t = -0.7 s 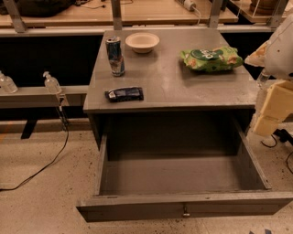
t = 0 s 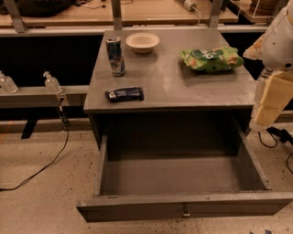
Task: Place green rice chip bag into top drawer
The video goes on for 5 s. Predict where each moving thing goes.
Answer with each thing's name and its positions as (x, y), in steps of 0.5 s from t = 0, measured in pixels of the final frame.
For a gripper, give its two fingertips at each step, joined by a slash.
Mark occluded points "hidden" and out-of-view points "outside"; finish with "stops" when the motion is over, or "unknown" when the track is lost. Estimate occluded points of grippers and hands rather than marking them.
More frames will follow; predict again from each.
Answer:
robot gripper with tan fingers: (244, 55)/(256, 128) (249, 39)/(261, 109) (254, 22)/(265, 89) (255, 10)/(266, 75) (251, 11)/(256, 75) (241, 14)/(237, 70) (225, 15)/(219, 60) (212, 20)/(208, 60) (204, 33)/(204, 67) (200, 45)/(202, 73) (201, 51)/(203, 71)

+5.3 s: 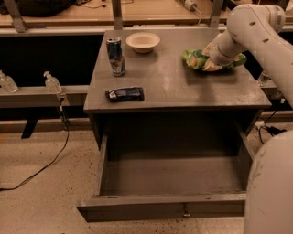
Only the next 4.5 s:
green rice chip bag: (215, 60) (228, 64) (238, 70) (236, 73) (229, 86) (229, 118) (231, 142) (224, 156) (186, 173) (182, 174)
robot gripper with tan fingers: (202, 53)/(204, 69) (219, 47)/(217, 63) (236, 46)/(228, 64) (232, 49)/(225, 67) (225, 61)/(218, 80) (222, 94)/(217, 112) (222, 119)/(221, 137) (220, 129)/(220, 150) (204, 128)/(205, 161) (206, 104)/(207, 171)

